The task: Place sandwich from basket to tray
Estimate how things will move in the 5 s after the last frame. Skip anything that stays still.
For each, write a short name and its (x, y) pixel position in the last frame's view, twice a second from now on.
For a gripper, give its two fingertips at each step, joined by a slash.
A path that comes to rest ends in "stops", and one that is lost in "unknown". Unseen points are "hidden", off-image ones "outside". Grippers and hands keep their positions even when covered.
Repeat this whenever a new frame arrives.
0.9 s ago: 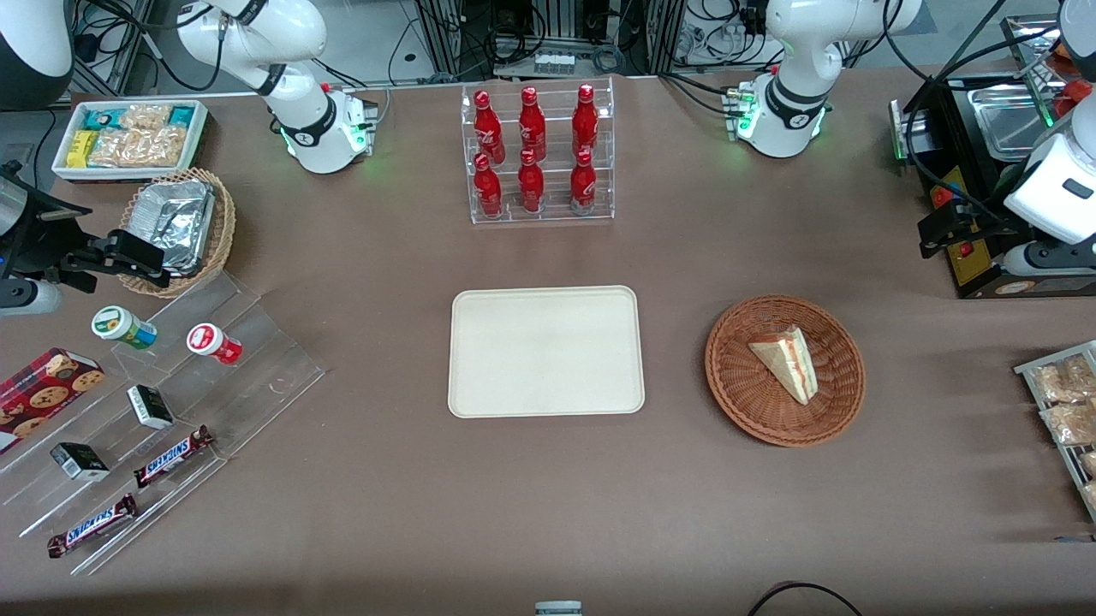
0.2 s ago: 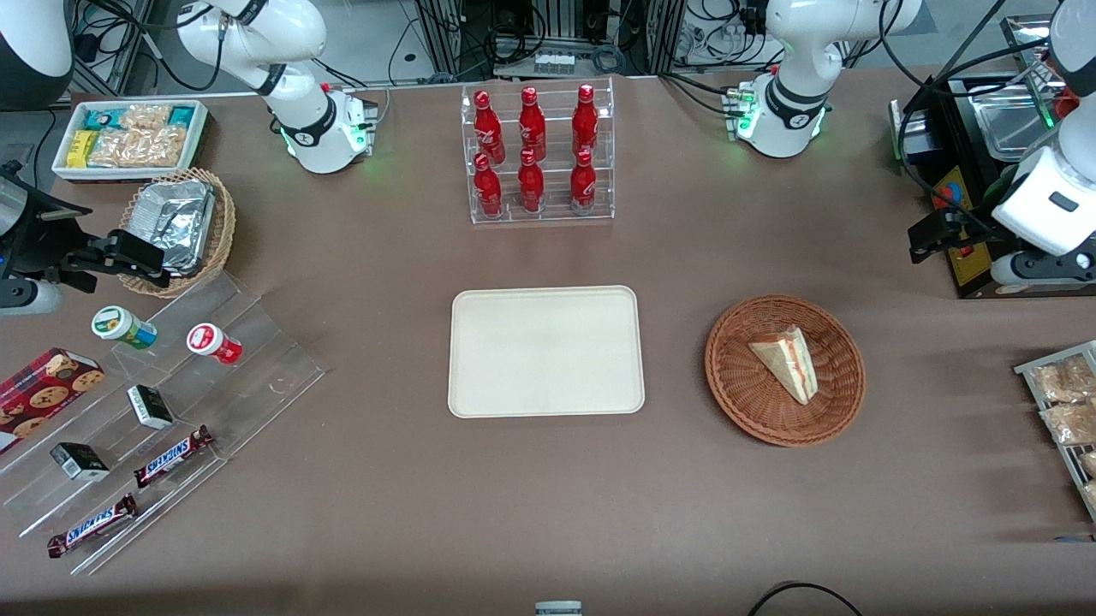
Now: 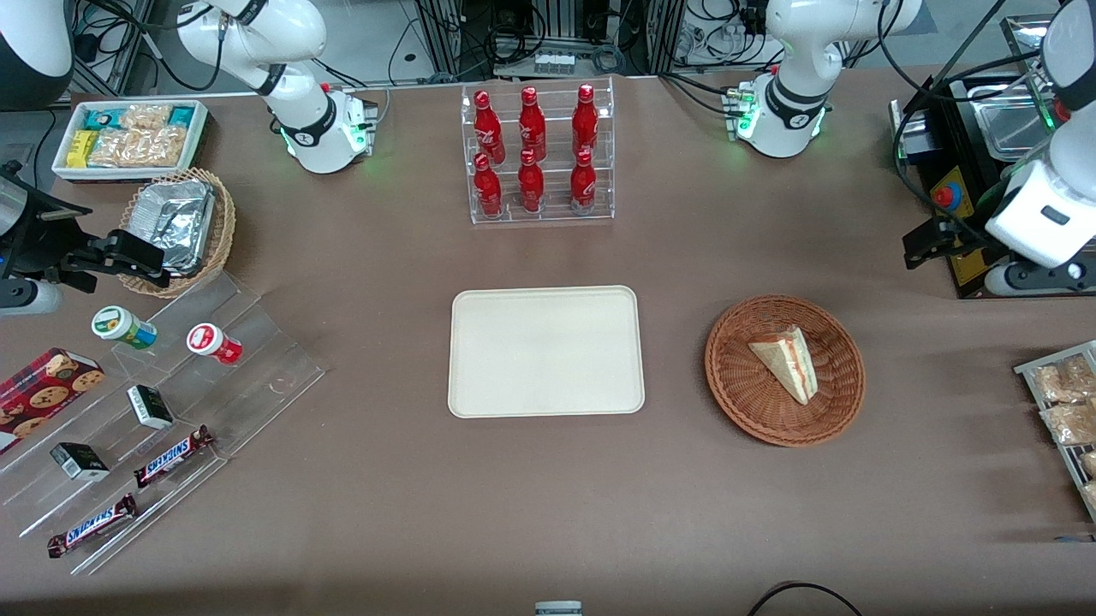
triangular sandwich: (786, 363) (786, 363) (786, 363) (786, 363) (786, 363) (786, 363) (786, 363) (786, 363) (793, 364) (765, 363) (676, 359)
gripper: (910, 262)/(981, 258) (887, 293)/(951, 283) (868, 328)/(921, 308) (838, 351)/(886, 328) (814, 370)/(856, 347) (788, 369)/(829, 344) (773, 369)/(812, 344) (770, 361)/(807, 338) (791, 355)/(804, 346) (784, 344)/(792, 340) (661, 330)/(669, 329)

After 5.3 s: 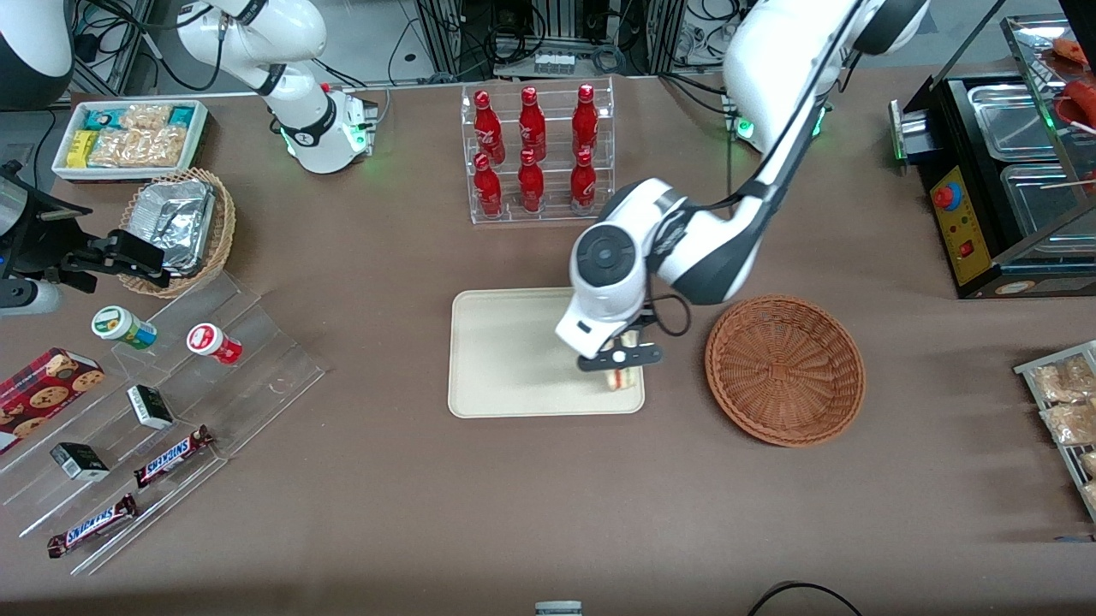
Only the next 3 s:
triangular sandwich: (618, 356) (583, 349) (570, 345) stops
gripper: (614, 332)/(622, 331) (575, 331)/(582, 330) (569, 325)/(576, 325) (565, 328)/(575, 329) (556, 329)/(599, 327) (628, 306)/(687, 290) (782, 244)/(851, 231)

